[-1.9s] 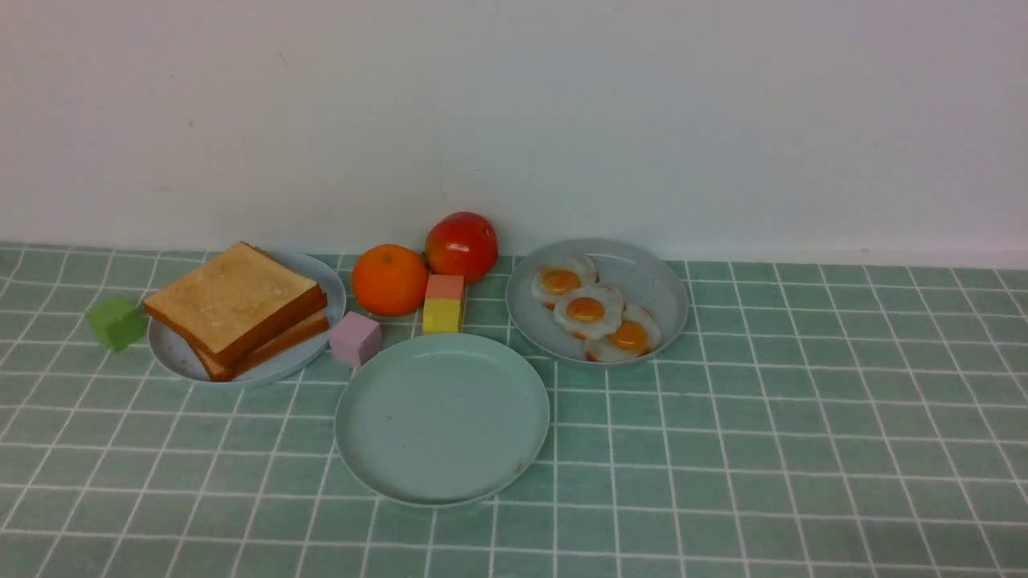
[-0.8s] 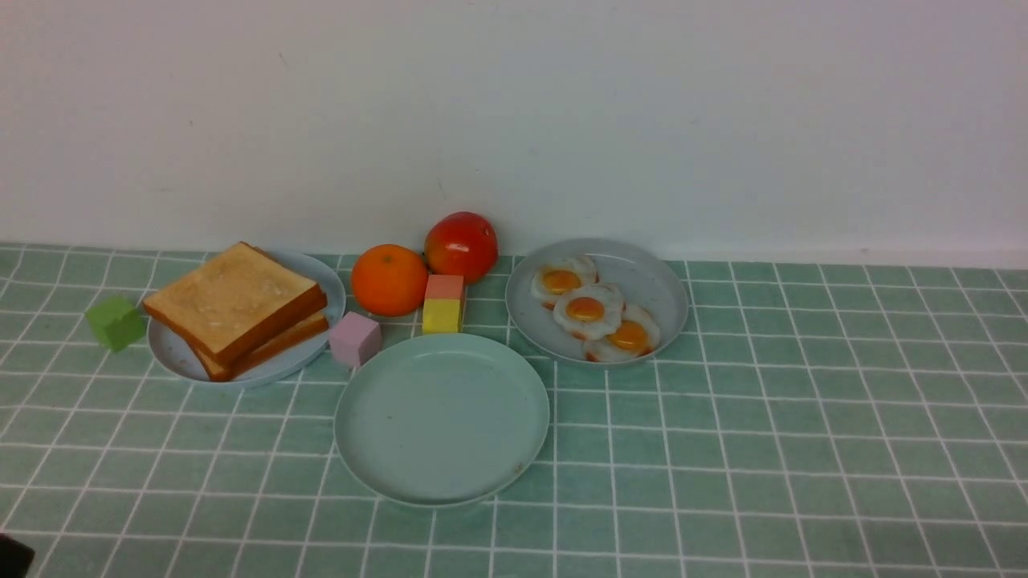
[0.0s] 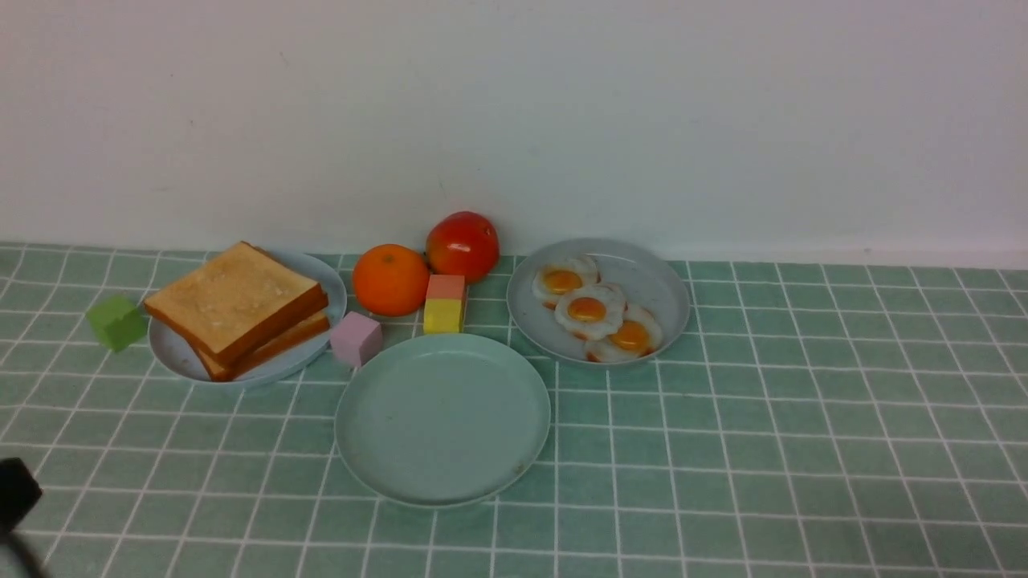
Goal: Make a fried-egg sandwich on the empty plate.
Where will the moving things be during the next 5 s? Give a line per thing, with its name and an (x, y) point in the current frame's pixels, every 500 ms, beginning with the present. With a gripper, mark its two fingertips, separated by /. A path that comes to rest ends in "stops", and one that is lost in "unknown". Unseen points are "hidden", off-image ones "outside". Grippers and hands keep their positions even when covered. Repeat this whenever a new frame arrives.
toast slice: (234, 300) (234, 300) (234, 300) (233, 299) (228, 299) (243, 254) (431, 355) (438, 387) (444, 413) stops
robot's left gripper: (7, 482)/(9, 481) (171, 376)/(173, 376) (238, 307)/(249, 312) (223, 313)/(267, 339) (223, 315)/(251, 332) (242, 274)/(253, 279) (430, 372)/(438, 382) (445, 406)/(453, 416) (409, 373)/(459, 415) (217, 291)/(217, 291) (82, 403)/(82, 403)
robot's right gripper: outside outside outside (1026, 455)/outside (1008, 479)/(1012, 476) (1008, 512)/(1014, 507) (1019, 524)/(1025, 518) outside (946, 423)/(986, 402) (741, 286)/(770, 283) (629, 279)/(660, 281)

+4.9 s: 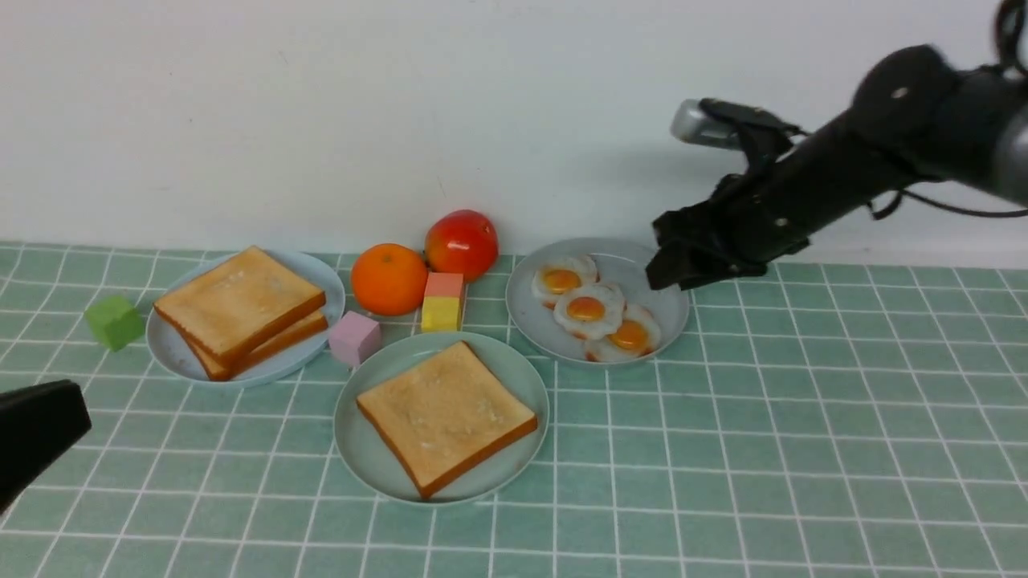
fried egg: (588, 310) (588, 310) (588, 310) (585, 311) (583, 294) (532, 310) (444, 384) (439, 398) (443, 408) stops
robot's left gripper: (72, 403)/(72, 403) (98, 405)/(98, 405) (98, 405)/(98, 405) (103, 409)/(103, 409) (83, 417)/(83, 417) (58, 421)/(59, 421) (56, 420)/(59, 421) (55, 420)/(59, 420) (72, 458)/(79, 459) (266, 334)/(266, 334) (234, 310)/(238, 312)
robot's right gripper: (650, 278)/(677, 279) (595, 276)/(626, 279) (591, 284)/(621, 288) (589, 286)/(617, 292) (599, 269)/(604, 270) (570, 219)/(575, 220) (450, 328)/(455, 329) (456, 355)/(466, 357) (529, 304)/(557, 308) (797, 183)/(798, 183) (933, 289)/(936, 287)

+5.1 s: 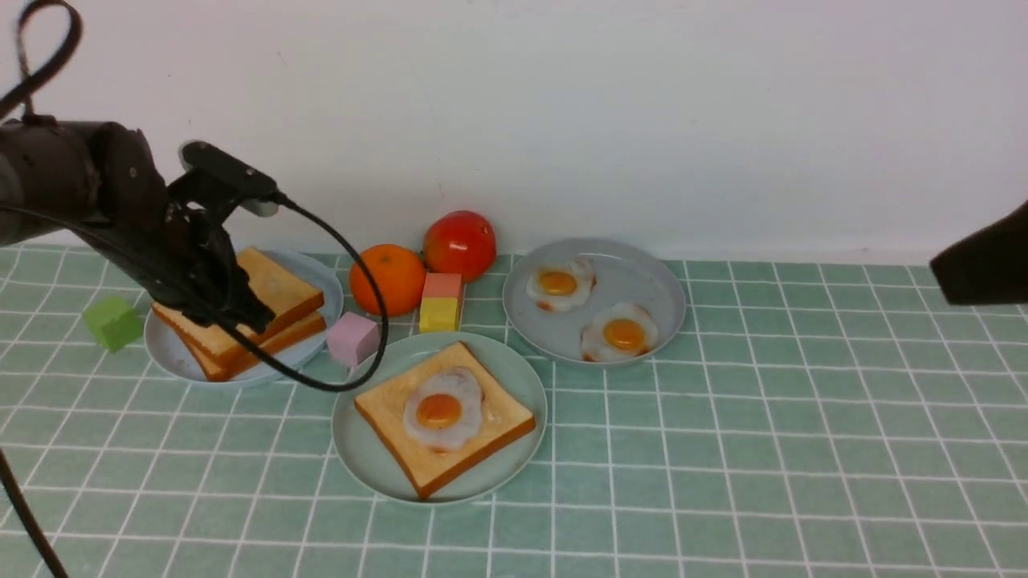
toast slice: (239, 307) (238, 303) (243, 296) (298, 288) (400, 370) (441, 409) stops
robot's left gripper: (228, 306)/(240, 314) (233, 317)/(261, 339) (229, 323)/(248, 337) (340, 310)/(346, 316) (439, 416)/(443, 424) (441, 426)/(452, 444) (434, 391)/(466, 431) (282, 399)/(282, 399) (197, 562)/(197, 562) outside outside
robot's right gripper: (945, 278)/(948, 275) (943, 284)/(948, 281) (925, 303)/(930, 298) (927, 319)/(934, 313) (942, 318)/(950, 311) outside outside outside outside (1026, 497)/outside outside

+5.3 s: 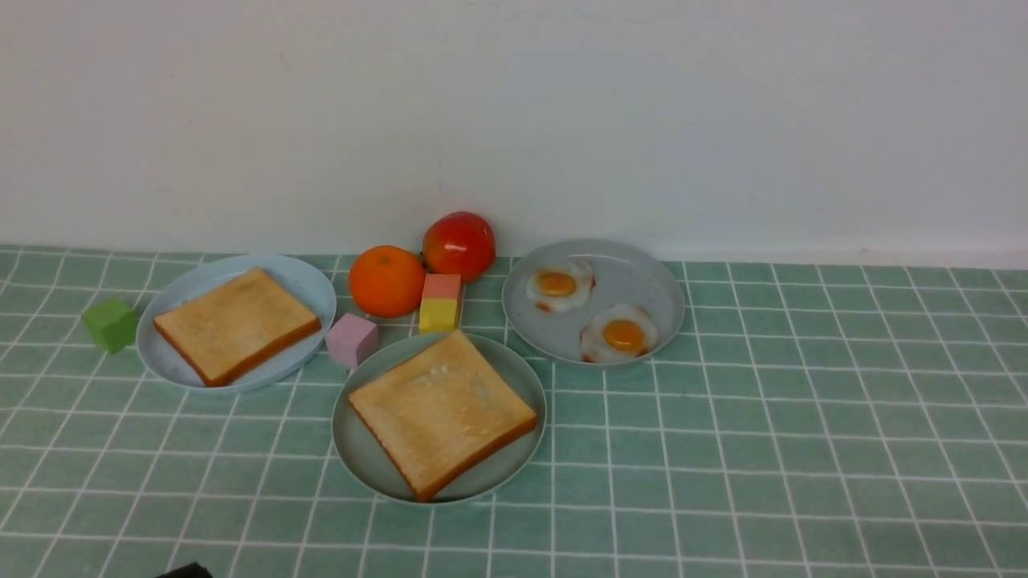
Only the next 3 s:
robot's left gripper: outside outside outside (87, 518)/(87, 518) outside stops

